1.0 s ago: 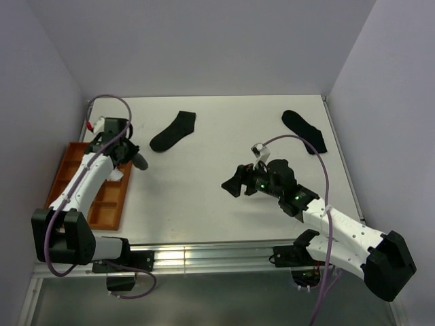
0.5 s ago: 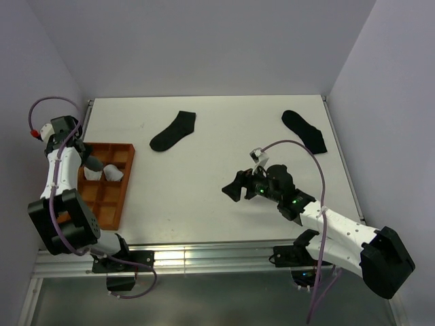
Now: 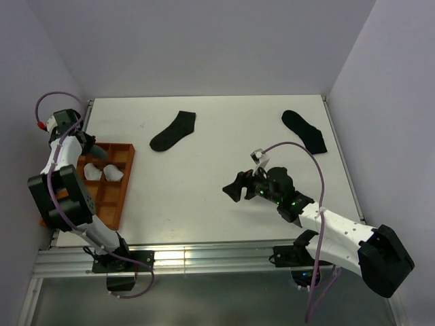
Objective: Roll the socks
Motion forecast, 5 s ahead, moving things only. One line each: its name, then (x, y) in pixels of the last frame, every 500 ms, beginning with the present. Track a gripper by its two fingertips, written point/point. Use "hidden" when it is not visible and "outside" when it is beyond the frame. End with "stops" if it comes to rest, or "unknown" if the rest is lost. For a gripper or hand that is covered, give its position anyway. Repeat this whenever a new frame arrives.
rolled gray sock: (98, 152) (113, 143) (119, 149) (120, 153) (121, 154) (121, 152) stops
robot's left gripper: (89, 149)/(91, 145) (106, 137)/(108, 134) (112, 145)/(115, 142) (113, 149)/(116, 146) (118, 153)/(121, 150) (119, 153)/(123, 150) (117, 155)/(125, 148) (110, 141)/(121, 131) (67, 134)/(88, 118) (34, 170)/(60, 152) (27, 187)/(51, 165)
robot's right gripper: (223, 188)/(237, 182) (223, 188)/(237, 182) (223, 188)/(237, 182) (223, 188)/(237, 181) (223, 188)/(237, 181) (223, 190)/(236, 184) (222, 191)/(234, 185) (225, 186)/(239, 180) (254, 149)/(276, 149) (319, 156)/(343, 163) (333, 168)/(356, 176)

